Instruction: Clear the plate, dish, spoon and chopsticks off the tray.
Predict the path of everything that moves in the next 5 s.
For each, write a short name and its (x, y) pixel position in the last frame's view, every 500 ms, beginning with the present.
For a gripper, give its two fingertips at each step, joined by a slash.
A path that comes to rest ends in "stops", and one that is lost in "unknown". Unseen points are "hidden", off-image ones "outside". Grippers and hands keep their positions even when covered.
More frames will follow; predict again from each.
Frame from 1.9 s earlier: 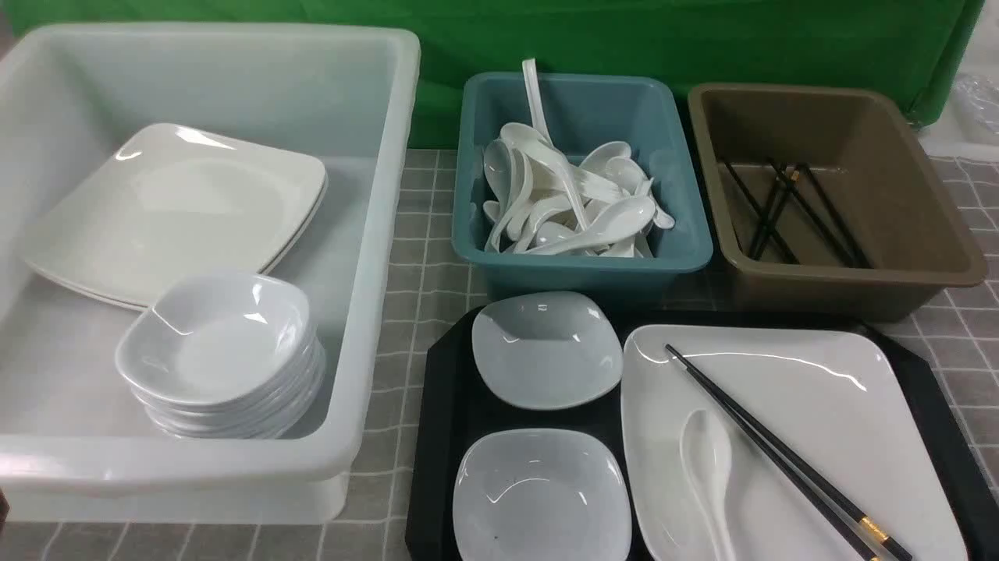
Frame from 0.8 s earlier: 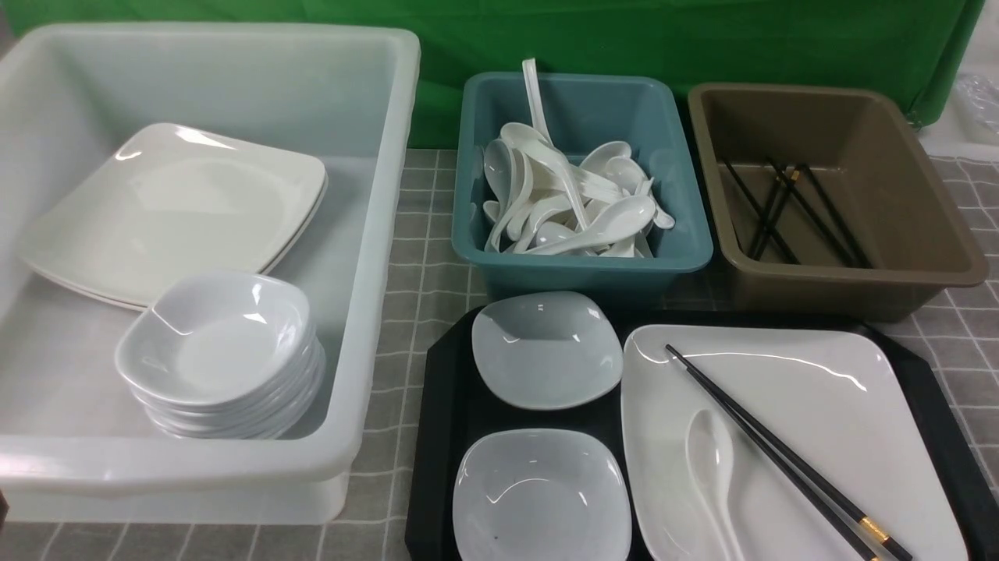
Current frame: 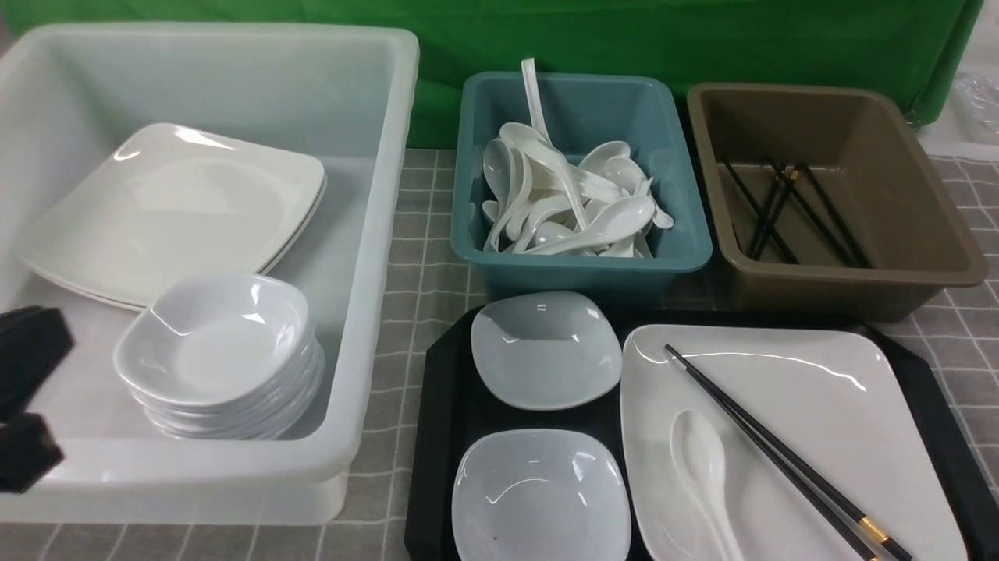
pair of black chopsticks: (788, 458) (788, 458) (788, 458) (788, 458) (788, 458) (796, 463) (829, 436) (821, 365) (812, 293) (809, 196) (775, 181)
robot's left gripper: (36, 330)/(38, 330) (363, 394)/(365, 396) (342, 365)/(344, 368) (280, 364)/(283, 367) (270, 363)/(273, 366) (270, 363)/(273, 366) (267, 319)/(270, 322) (258, 277)/(261, 280) stops
robot's right gripper: outside outside outside (866, 508)/(914, 488) (813, 533)/(865, 501) (838, 529)/(851, 519) (876, 505)/(884, 499) (897, 535)/(905, 529) (862, 424)/(871, 419) (813, 247)/(822, 248) (808, 193)/(831, 200)

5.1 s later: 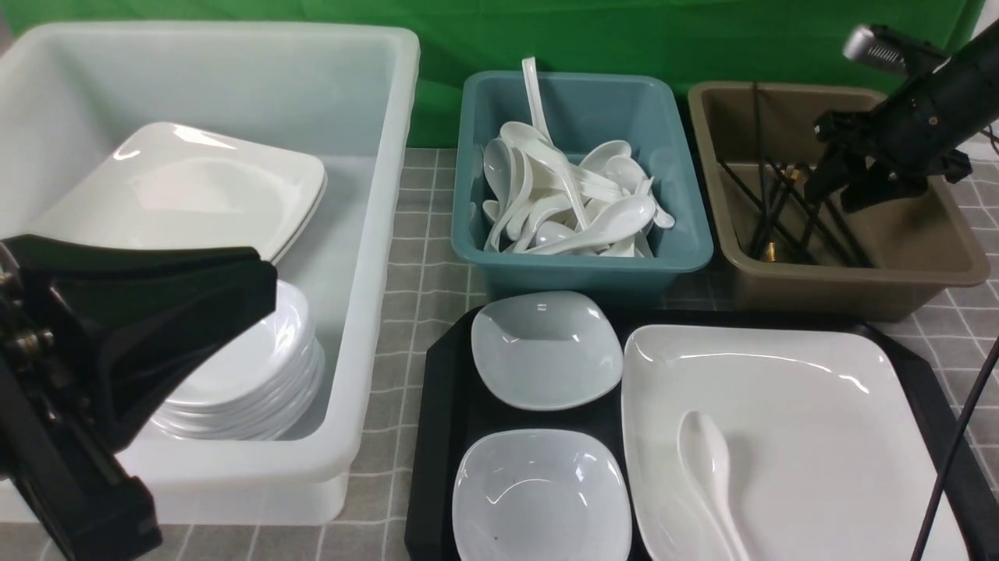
pair of black chopsticks: (766, 187) (776, 212) stops
white soup spoon: (709, 480) (709, 480) (709, 480) (693, 357) (667, 151) (602, 176) (589, 181) stops
robot's left gripper: (258, 277)/(261, 280) (252, 272)/(256, 275) (253, 273)/(256, 276) (255, 287)/(258, 290) (246, 303)/(249, 306) (248, 359)/(250, 363) (305, 425)/(307, 428) outside (583, 530)/outside (592, 548)/outside (593, 435)/(595, 439)
robot's right gripper: (808, 195)/(843, 204) (843, 244)/(875, 242) (725, 543)/(774, 530) (728, 538)/(746, 531) (642, 179)/(662, 175) (601, 161)/(651, 154) (791, 309)/(813, 299) outside outside outside outside

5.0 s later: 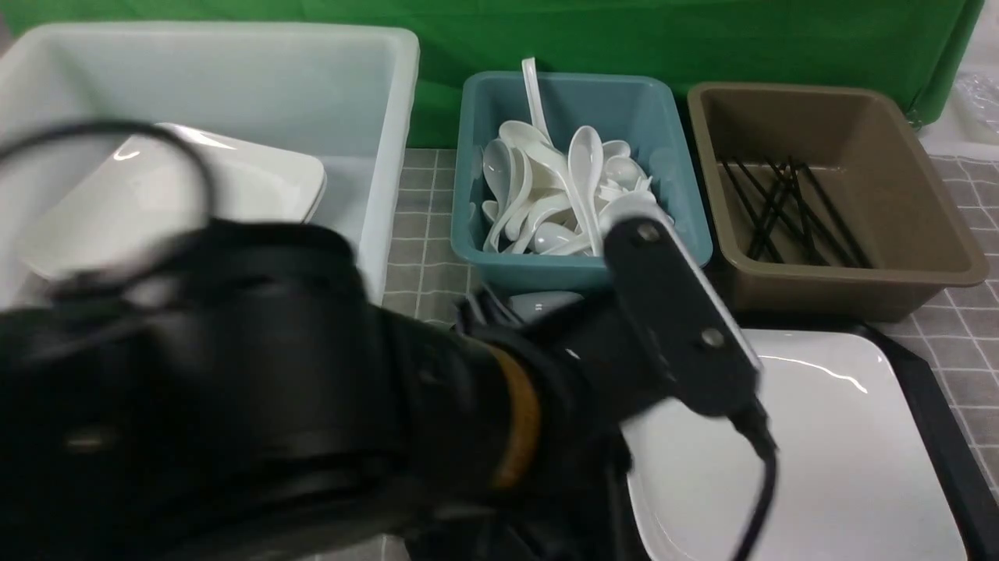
small white dish: (546, 349) (546, 349) (546, 349) (546, 349) (546, 349) (546, 349) (544, 348) (500, 341) (321, 325) (213, 317) (211, 324)
robot's left gripper: (593, 435)/(595, 439) (238, 331)/(240, 334) (241, 353)/(243, 358) (213, 337)/(254, 393) (478, 340)/(481, 346) (573, 371)/(588, 424) (560, 378)/(570, 414) (562, 408)/(564, 416) (449, 264)/(450, 267) (229, 355)/(230, 359) (208, 358)/(217, 403)

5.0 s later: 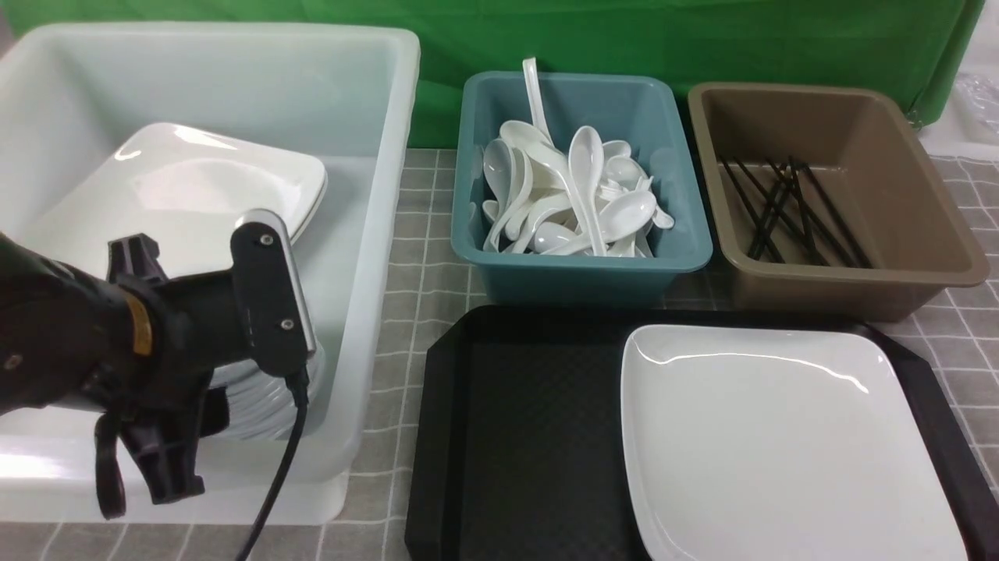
large white square plate: (784, 452) (784, 452) (784, 452) (784, 452) (784, 452) (784, 452) (731, 444) (638, 349) (523, 162) (373, 14) (209, 20)
robot's left gripper: (208, 358)/(217, 403) (187, 276)/(239, 329) (139, 435)/(141, 436) (140, 429)/(142, 431) (145, 428)/(146, 429) (145, 426)/(146, 428) (140, 424)/(141, 426) (134, 420)/(135, 422) outside outside outside
robot's right gripper: outside outside outside outside/(696, 557) outside/(681, 523) outside/(676, 536) (651, 518)/(658, 509) (634, 502)/(642, 492) (483, 185)/(491, 172) (356, 59)/(360, 47) (198, 77)/(199, 67)

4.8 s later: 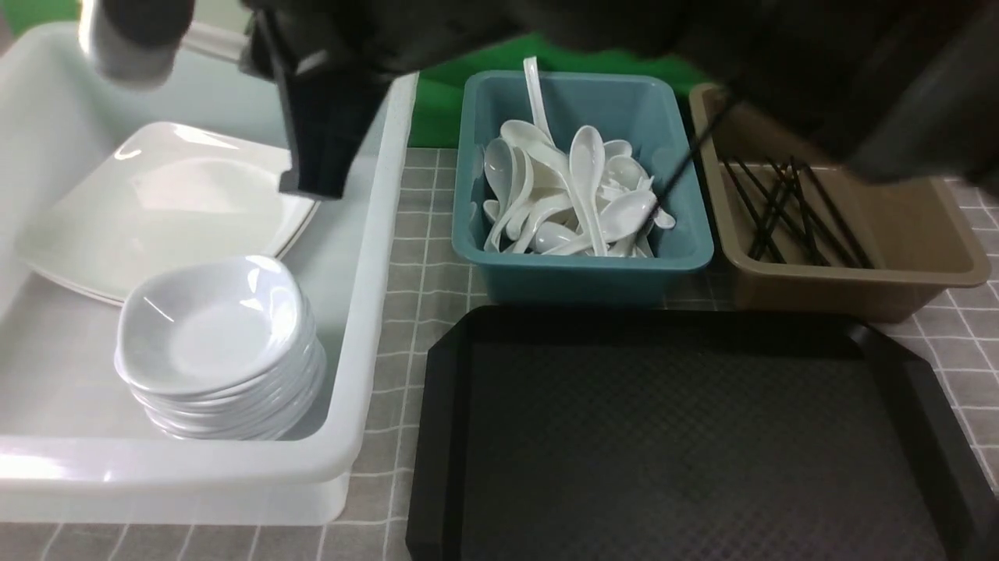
large white square plate: (242, 8) (160, 38) (152, 96) (164, 139) (184, 171) (194, 198) (175, 209) stops
robot's left gripper: outside outside outside outside outside outside outside outside outside (102, 411)/(103, 413) (129, 453)/(131, 455)
robot's right gripper: (264, 68)/(265, 57) (172, 100)/(173, 92) (198, 197)/(198, 189) (206, 222)/(206, 214) (201, 220)/(202, 200) (200, 224)/(206, 172) (244, 205)/(258, 166) outside (809, 308)/(815, 300) (924, 399)/(934, 382) outside

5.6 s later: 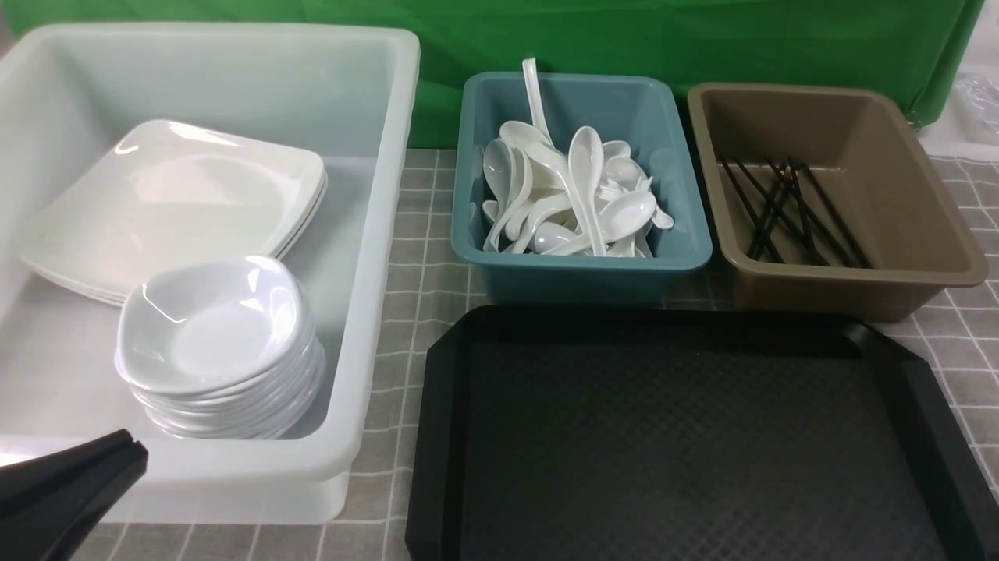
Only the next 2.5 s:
robot's left gripper: (130, 455)/(131, 457) (129, 455)/(131, 457) (1, 330)/(4, 331) outside stops

